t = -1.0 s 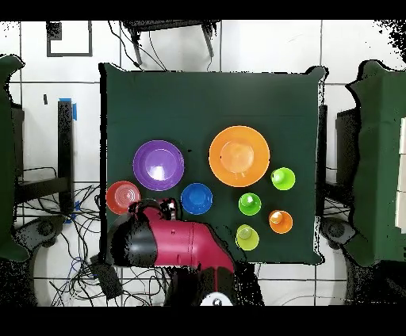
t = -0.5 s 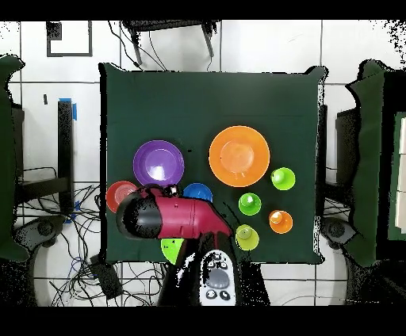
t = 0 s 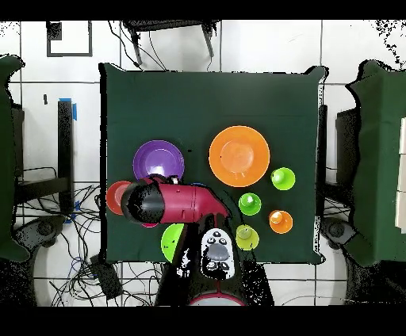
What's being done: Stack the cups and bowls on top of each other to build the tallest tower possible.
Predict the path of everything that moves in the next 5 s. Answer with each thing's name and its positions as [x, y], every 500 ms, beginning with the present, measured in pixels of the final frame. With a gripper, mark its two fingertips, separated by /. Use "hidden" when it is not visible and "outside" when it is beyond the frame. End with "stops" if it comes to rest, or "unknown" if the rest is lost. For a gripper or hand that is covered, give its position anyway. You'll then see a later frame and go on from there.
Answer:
gripper: [159, 181]/[171, 180] [161, 169]/[173, 167] [167, 163]/[179, 161] [182, 161]/[194, 159] [197, 161]/[209, 159] [205, 158]/[217, 156] [207, 162]/[218, 159] [214, 164]/[224, 161] [217, 163]/[228, 160] [215, 162]/[226, 160] [214, 160]/[225, 158]

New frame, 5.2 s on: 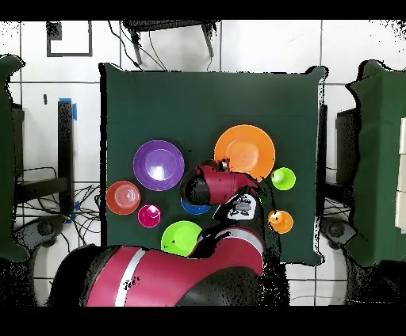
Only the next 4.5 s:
large orange bowl: [244, 155] [244, 155] [244, 155] [244, 155] [243, 155] [234, 157] [223, 164] [207, 167] [184, 172] [176, 177]
purple bowl: [159, 165] [159, 165] [159, 165] [159, 165] [159, 165] [159, 165] [159, 165] [156, 166] [147, 167] [143, 167]
small blue bowl: [197, 198] [197, 198] [197, 198] [197, 198] [197, 198] [197, 198] [196, 199] [195, 201] [192, 206] [192, 206]
gripper: [215, 164]/[225, 162] [213, 166]/[224, 164] [212, 166]/[223, 164] [219, 162]/[220, 162] [217, 157]/[217, 157] [205, 163]/[205, 163] [194, 159]/[194, 159] [176, 166]/[176, 166] [156, 174]/[156, 174] [160, 177]/[160, 177]

